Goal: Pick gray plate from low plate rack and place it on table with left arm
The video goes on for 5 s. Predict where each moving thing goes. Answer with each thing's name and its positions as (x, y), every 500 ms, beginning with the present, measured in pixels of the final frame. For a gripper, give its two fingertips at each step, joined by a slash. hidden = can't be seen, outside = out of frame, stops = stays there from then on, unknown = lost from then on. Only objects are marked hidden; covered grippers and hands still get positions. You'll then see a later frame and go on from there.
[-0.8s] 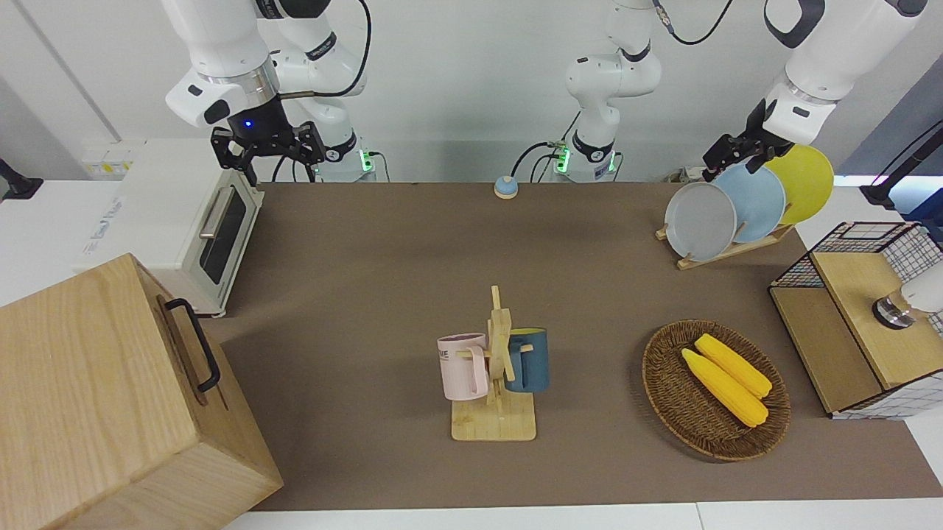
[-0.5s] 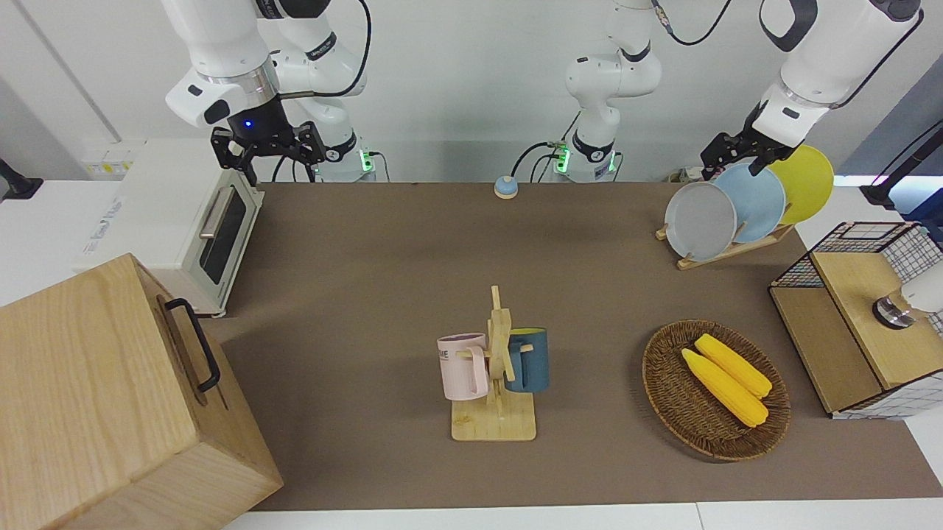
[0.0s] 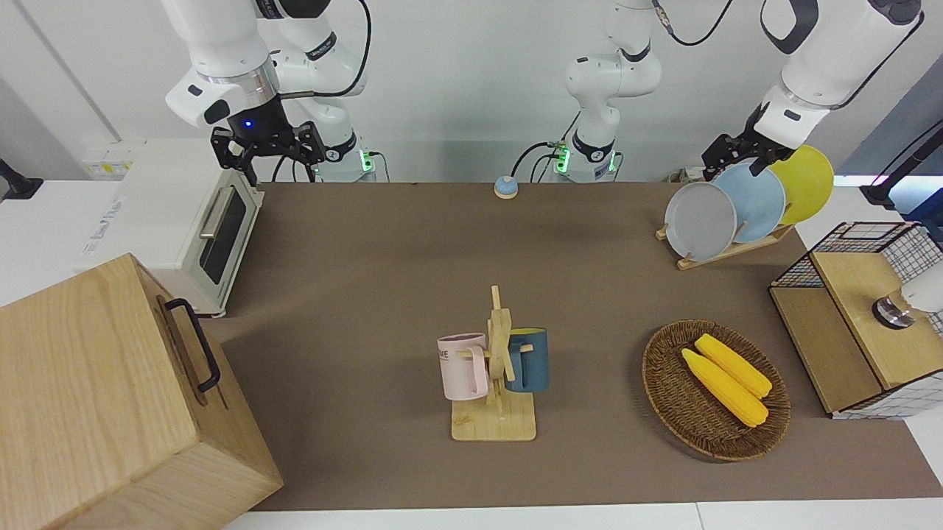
gray plate: (700, 221) (700, 221) (700, 221) (700, 221) (700, 221) (701, 220) (688, 215) (662, 221) (633, 245) (628, 251) (622, 257)
right gripper: (706, 180)/(750, 172) (706, 180)/(750, 172) (709, 189)/(729, 182) (709, 198)/(718, 192) (707, 201)/(714, 196) (707, 201)/(714, 196) (699, 195)/(706, 191) (678, 200)/(685, 197) (647, 223)/(652, 221) (637, 226)/(642, 227) (627, 228)/(632, 234)

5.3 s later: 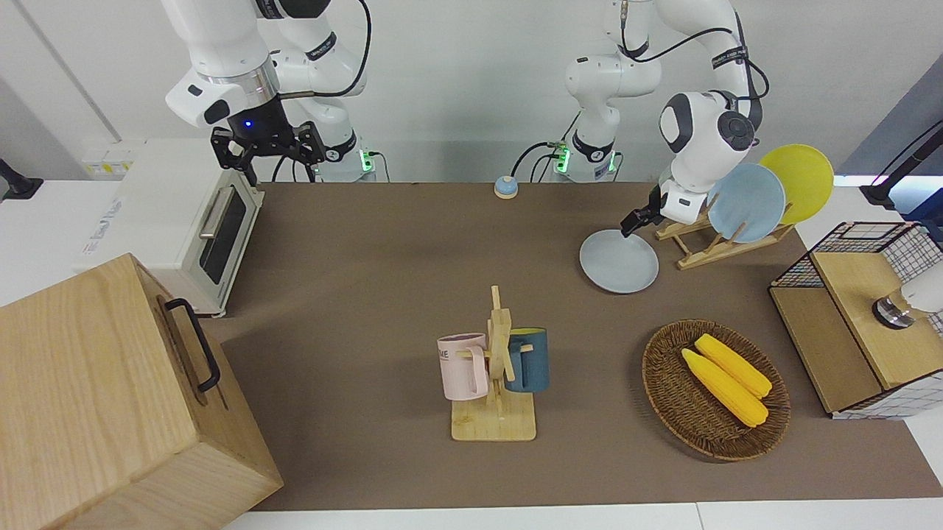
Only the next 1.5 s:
right gripper: (622, 230)/(626, 237) (653, 221)/(658, 228) (668, 202)/(684, 206) (695, 162)/(741, 156)

